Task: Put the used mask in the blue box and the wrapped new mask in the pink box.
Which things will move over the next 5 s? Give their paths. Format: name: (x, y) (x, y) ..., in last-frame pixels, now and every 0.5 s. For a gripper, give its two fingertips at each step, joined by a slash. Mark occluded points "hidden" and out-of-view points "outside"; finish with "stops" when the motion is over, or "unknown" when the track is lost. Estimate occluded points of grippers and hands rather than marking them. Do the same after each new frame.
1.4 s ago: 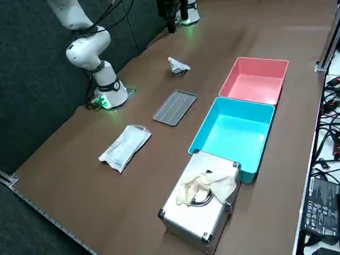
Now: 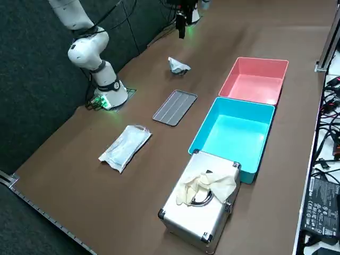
crumpled used mask: (178, 66) (178, 66) (178, 66) (178, 66) (178, 66) (178, 66) (178, 66) (181, 67) (184, 66) (192, 59) (200, 52)
black robot gripper: (182, 38)/(189, 24) (182, 44)/(188, 31) (183, 50)/(188, 37) (182, 56)/(185, 44) (177, 63)/(181, 52) (176, 70)/(180, 59) (175, 75)/(179, 64) (175, 75)/(177, 67) (175, 72)/(177, 69) (182, 64)/(184, 62) (188, 57)/(190, 54)

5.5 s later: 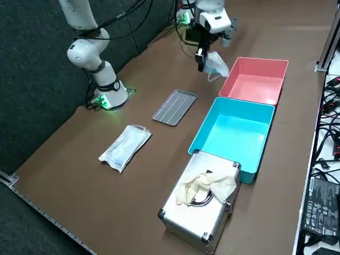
crumpled used mask: (216, 65) (225, 95) (234, 126) (235, 130) (235, 135) stops
black robot gripper: (201, 71)/(203, 68) (210, 101)/(212, 98) (219, 131)/(221, 127) (219, 131)/(225, 121) (220, 131)/(229, 115) (194, 126)/(203, 111) (171, 122)/(180, 109) (161, 121)/(171, 114) (152, 119)/(161, 118) (146, 120)/(154, 123) (142, 123)/(150, 128)

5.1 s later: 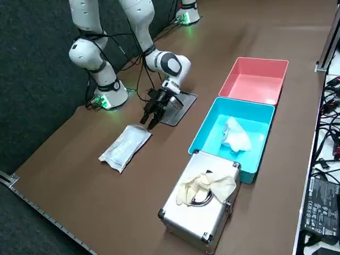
plastic-wrapped new mask: (125, 148) (124, 149) (122, 151) (121, 152) stops
black robot gripper: (142, 123)/(149, 129) (140, 126)/(147, 131) (139, 129)/(144, 133) (138, 131)/(142, 135) (136, 132)/(141, 136) (136, 132)/(141, 136) (136, 132)/(141, 136) (137, 131)/(141, 135) (135, 130)/(140, 134) (134, 130)/(138, 134) (132, 132)/(137, 135)

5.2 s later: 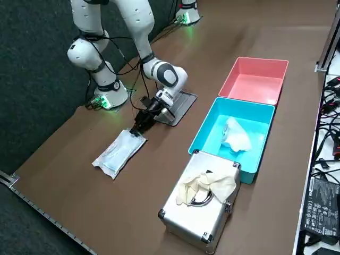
plastic-wrapped new mask: (120, 153) (128, 143) (137, 133) (159, 98) (182, 63) (210, 60) (239, 63) (237, 70) (235, 78) (238, 82) (241, 85)
black robot gripper: (132, 132)/(136, 135) (132, 121)/(136, 124) (133, 110)/(135, 113) (154, 74)/(157, 76) (175, 38)/(178, 40) (203, 36)/(205, 38) (232, 42)/(234, 43) (230, 53)/(233, 53) (229, 63)/(232, 64) (231, 60)/(237, 58) (233, 54)/(243, 49)

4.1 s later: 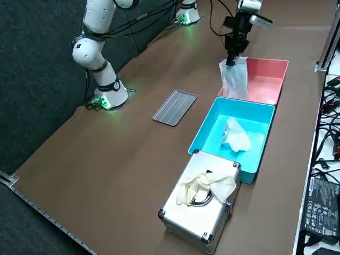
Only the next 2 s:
plastic-wrapped new mask: (234, 79) (238, 83) (242, 86) (246, 89) (246, 89)
black robot gripper: (228, 65)/(232, 65) (231, 59)/(238, 57) (233, 53)/(244, 48) (236, 47)/(250, 39) (226, 48)/(235, 37)

